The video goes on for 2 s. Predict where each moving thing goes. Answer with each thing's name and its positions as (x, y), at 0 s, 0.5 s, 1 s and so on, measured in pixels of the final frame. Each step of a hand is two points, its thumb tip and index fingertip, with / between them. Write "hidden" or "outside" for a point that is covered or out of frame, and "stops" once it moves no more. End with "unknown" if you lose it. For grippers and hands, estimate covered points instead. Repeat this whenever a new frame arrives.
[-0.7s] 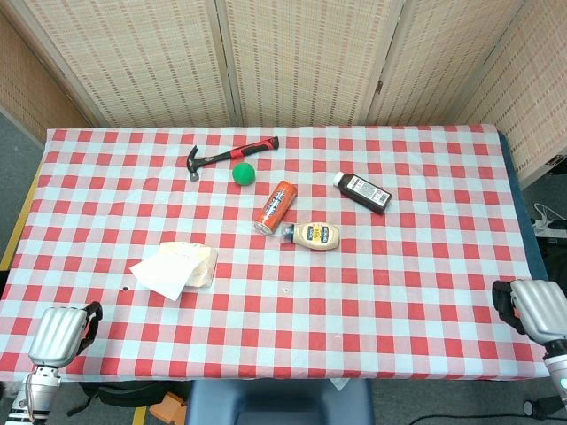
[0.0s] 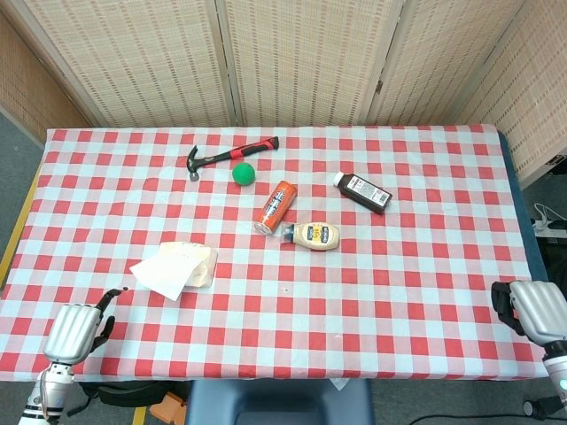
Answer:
white tissue sheet: (166, 273) (168, 272) (172, 269) (163, 273) (105, 282)
left hand: (112, 317)/(120, 291) (148, 300)/(155, 273) (160, 287)/(164, 271) (133, 279)/(138, 271) (78, 294)/(83, 288)

